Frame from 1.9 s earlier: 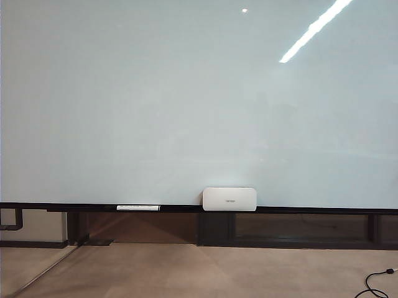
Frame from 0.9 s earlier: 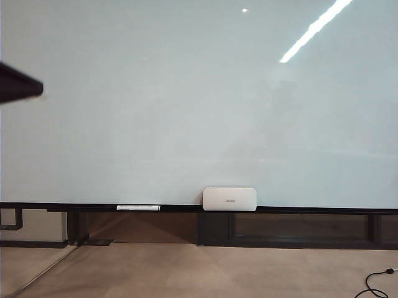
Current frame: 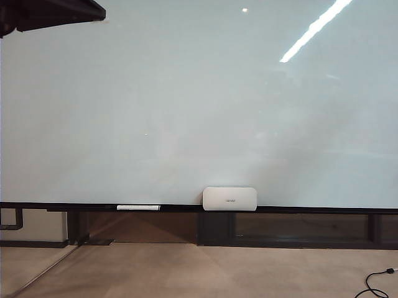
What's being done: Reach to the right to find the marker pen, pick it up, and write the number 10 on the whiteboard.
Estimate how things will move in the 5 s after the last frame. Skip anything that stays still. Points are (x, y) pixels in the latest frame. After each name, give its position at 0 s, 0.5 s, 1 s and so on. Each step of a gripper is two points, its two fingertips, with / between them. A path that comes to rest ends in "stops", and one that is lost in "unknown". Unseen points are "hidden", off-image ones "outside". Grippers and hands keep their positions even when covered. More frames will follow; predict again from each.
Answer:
robot's left gripper: (108, 10)/(108, 10) outside (143, 58)/(143, 58) (144, 64)/(144, 64) (147, 81)/(147, 81) (149, 83)/(149, 83) stops

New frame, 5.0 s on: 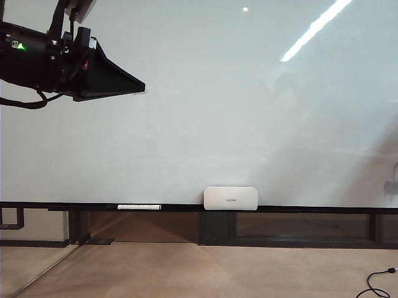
white marker pen with black tip: hidden hidden hidden hidden hidden (338, 47) (291, 29) (262, 24) (235, 18) (213, 10) (207, 4)
robot's left gripper: (148, 85)/(148, 85) (147, 86)/(147, 86) (147, 86)/(147, 86) (152, 78)/(152, 78) (143, 24)/(143, 24) (89, 21)/(89, 21) (80, 14)/(80, 14) (74, 18)/(74, 18) outside outside outside
robot's right gripper: outside outside outside outside outside (341, 47)/(347, 48) (293, 28)/(297, 29) (261, 24)/(266, 25) (235, 12)/(240, 14) (216, 9)/(221, 11) (212, 3)/(217, 5)

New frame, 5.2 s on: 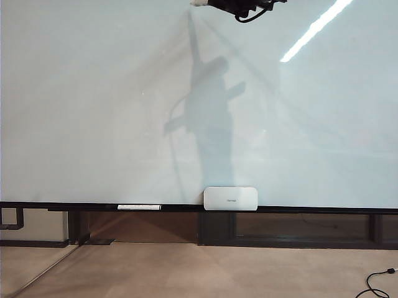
white marker pen with black tip: (205, 2) (203, 8) (205, 3) (204, 8) (202, 19) (202, 30) (206, 17) (212, 12) (213, 1) (219, 11) (217, 44)
robot's right gripper: (209, 2)/(213, 4) (206, 8)/(211, 10) (208, 3)/(213, 5) (209, 3)/(214, 5) (207, 20)/(212, 21) (207, 52)/(211, 53) (210, 18)/(215, 20) (217, 14)/(222, 15) (217, 1)/(222, 2) (225, 5)/(230, 6) (223, 58)/(227, 59)

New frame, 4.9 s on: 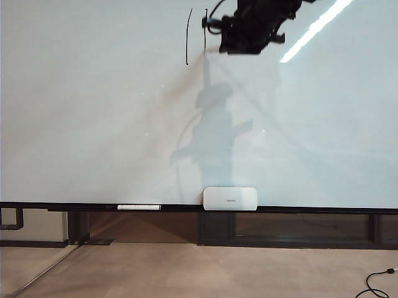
white marker pen with black tip: (218, 49) (215, 12) (216, 2) (217, 8) (220, 9) (229, 10) (240, 7) (242, 42) (240, 62) (221, 60) (216, 59)
robot's right gripper: (222, 51)/(227, 52) (219, 7)/(224, 8) (221, 1)/(225, 2) (221, 9)/(225, 10) (226, 12)/(231, 13) (236, 13)/(241, 14) (247, 14)/(252, 14) (247, 50)/(252, 51) (246, 73)/(252, 73) (219, 63)/(224, 63) (217, 67)/(222, 68)

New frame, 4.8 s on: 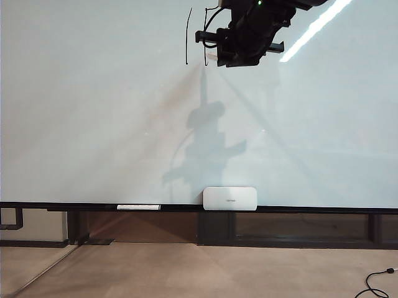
white marker pen with black tip: (216, 58) (215, 61) (216, 64) (219, 66) (219, 68) (218, 70) (220, 71) (239, 62) (261, 41) hidden hidden
robot's right gripper: (218, 63)/(223, 64) (216, 70)/(221, 71) (218, 68)/(223, 69) (219, 70)/(224, 71) (218, 73)/(223, 73) (219, 77)/(223, 78) (227, 81)/(232, 81) (249, 71)/(254, 71) (251, 55)/(257, 55) outside outside

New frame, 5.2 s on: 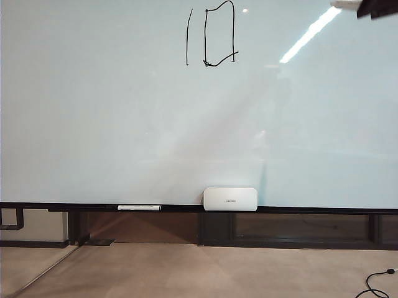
white marker pen with black tip: (359, 6) (378, 29) (386, 56) (387, 68) (388, 72) (393, 60) (394, 62) (395, 67) stops
robot's left gripper: outside outside outside outside outside (0, 106)/(0, 106) outside outside outside stops
robot's right gripper: (361, 16)/(369, 17) (384, 52)/(393, 53) outside outside outside outside outside outside outside stops

